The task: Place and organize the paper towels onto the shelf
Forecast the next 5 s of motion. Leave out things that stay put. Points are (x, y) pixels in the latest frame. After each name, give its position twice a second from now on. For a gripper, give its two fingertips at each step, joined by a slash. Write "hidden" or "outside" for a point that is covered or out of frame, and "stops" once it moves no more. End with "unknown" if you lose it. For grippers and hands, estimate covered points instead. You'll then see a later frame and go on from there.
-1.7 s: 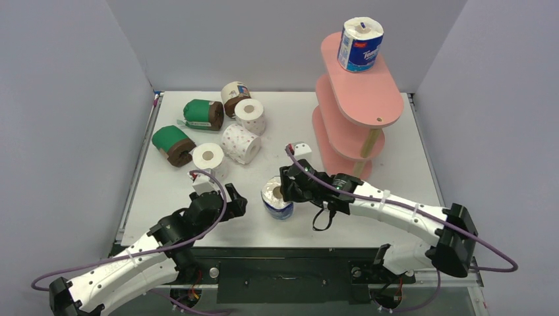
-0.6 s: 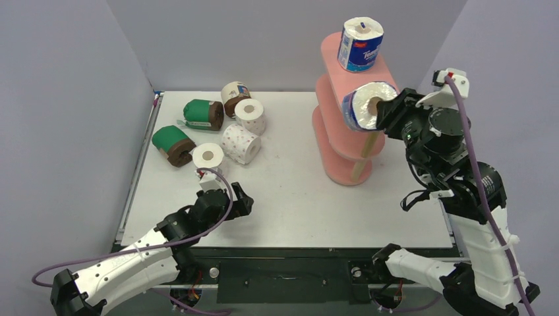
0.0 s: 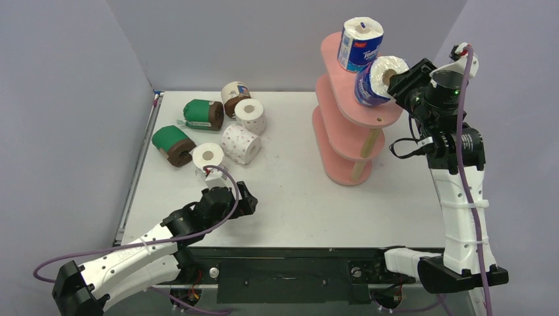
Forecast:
blue wrapped paper roll: (381, 81) (377, 76) (375, 76) (375, 80) (376, 80) (376, 80) (377, 76) (378, 72) stops
robot's right gripper: (393, 77)/(400, 83) (390, 70)/(398, 76) (388, 63)/(399, 74) (387, 60)/(403, 75) (384, 91)/(407, 101) (374, 98)/(400, 106) (371, 92)/(397, 100) (367, 86)/(392, 94) (373, 81)/(398, 90) (405, 59)/(423, 72) (380, 58)/(397, 70)

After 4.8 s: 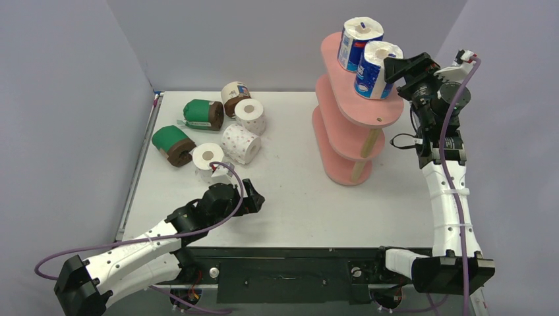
white dotted paper roll: (210, 162) (210, 162) (210, 162) (210, 162) (210, 162) (210, 162) (210, 162) (210, 162) (211, 162) (212, 162) (228, 162)
robot's left gripper: (242, 201)/(264, 198) (243, 200)/(264, 198) (243, 200)/(264, 198) (241, 199)/(263, 196) (228, 186)/(252, 181) (198, 180)/(220, 167) (185, 177)/(204, 160) (188, 174)/(205, 157) (194, 169)/(205, 158) (199, 164)/(204, 159) (212, 162)/(217, 158)
robot's right gripper: (387, 58)/(403, 71) (370, 58)/(388, 68) (373, 59)/(392, 70) (374, 84)/(396, 89) (292, 161)/(319, 151) (282, 187)/(309, 181) (279, 203)/(304, 196) (287, 204)/(311, 198) (291, 201)/(315, 195) (297, 199)/(321, 194) (308, 194)/(334, 190)

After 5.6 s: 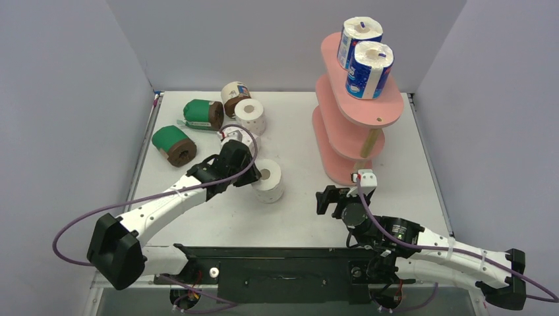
white dotted paper roll: (266, 181) (274, 182) (281, 169) (283, 177) (286, 182) stops
robot's left gripper: (254, 176)/(260, 175) (264, 178)/(269, 177) (269, 161)/(274, 159) (272, 177)/(278, 176) (264, 177)/(286, 172) (225, 176)/(245, 165) (220, 195)/(239, 184) (222, 206)/(241, 195) (224, 214)/(242, 202) stops
robot's right gripper: (317, 193)/(342, 193) (323, 196)/(346, 199) (341, 189)/(363, 194) (324, 196)/(348, 196) (317, 193)/(342, 191) (293, 191)/(320, 183) (287, 177)/(312, 171) (278, 176)/(300, 169) (267, 176)/(282, 169) (268, 182)/(281, 176) (270, 183)/(280, 178)

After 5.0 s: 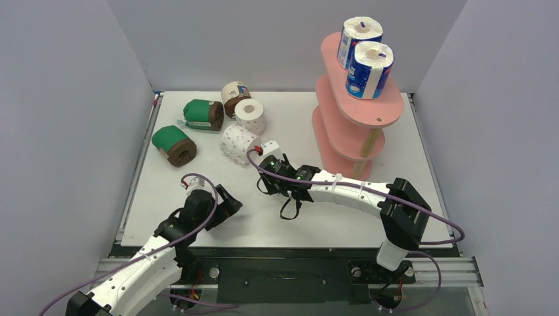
blue wrapped paper roll: (369, 70) (369, 70) (369, 70) (369, 70) (369, 70) (370, 70) (371, 70) (372, 70) (375, 69) (378, 69) (381, 68)
white dotted paper roll: (286, 182) (290, 177) (317, 149) (338, 132) hidden hidden hidden hidden hidden (361, 127) hidden
robot's right gripper: (271, 183)/(280, 178) (277, 180)/(283, 177) (297, 149)/(304, 147) (320, 126)/(328, 125) (329, 123)/(337, 122) (334, 124)/(341, 123) (331, 124)/(343, 123) (335, 123)/(342, 123) (341, 121)/(348, 121) (343, 121)/(351, 121) (347, 118)/(354, 118)

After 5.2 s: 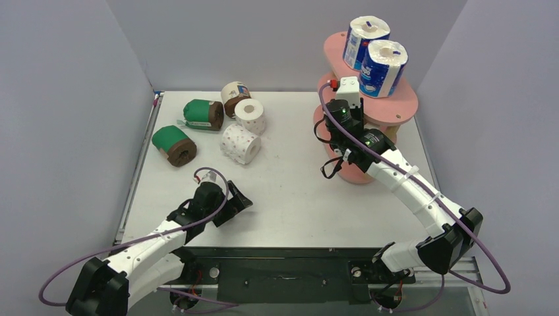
blue wrapped paper roll: (383, 68) (388, 67) stops
white dotted paper roll: hidden hidden hidden hidden hidden hidden hidden (363, 121) (365, 121) (370, 123) (375, 125)
robot's left gripper: (235, 214)/(252, 203) (245, 201)/(261, 190) (275, 179)/(290, 174) (320, 154)/(336, 165) (339, 143)/(356, 159) (344, 133)/(362, 148) (348, 128)/(366, 142) (347, 121)/(366, 135) (350, 118)/(367, 133) (359, 119)/(374, 134) (366, 119)/(380, 135)
robot's right gripper: (346, 117)/(354, 117) (346, 115)/(361, 116) (346, 115)/(362, 117) (351, 115)/(368, 117) (351, 114)/(368, 117) (350, 115)/(367, 118) (351, 114)/(370, 117) (358, 110)/(379, 115) (367, 118)/(387, 123) (367, 119)/(388, 125) (368, 123)/(388, 129)

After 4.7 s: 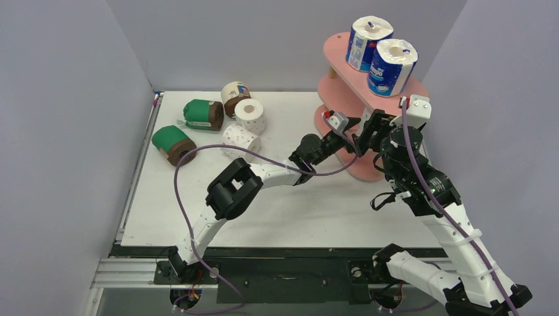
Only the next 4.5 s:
robot's left gripper: (363, 119)/(378, 135) (367, 119)/(381, 134) (367, 118)/(381, 133) (332, 125)/(348, 138) (291, 121)/(307, 124) (306, 116)/(314, 107) (319, 104)/(325, 95) (325, 101)/(330, 95) (327, 96)/(329, 94) (321, 101)/(322, 99)
robot's right gripper: (366, 122)/(387, 127) (366, 126)/(386, 131) (370, 130)/(390, 135) (387, 143)/(407, 151) (382, 164)/(399, 173) (379, 166)/(395, 176) (374, 173)/(389, 181) stops

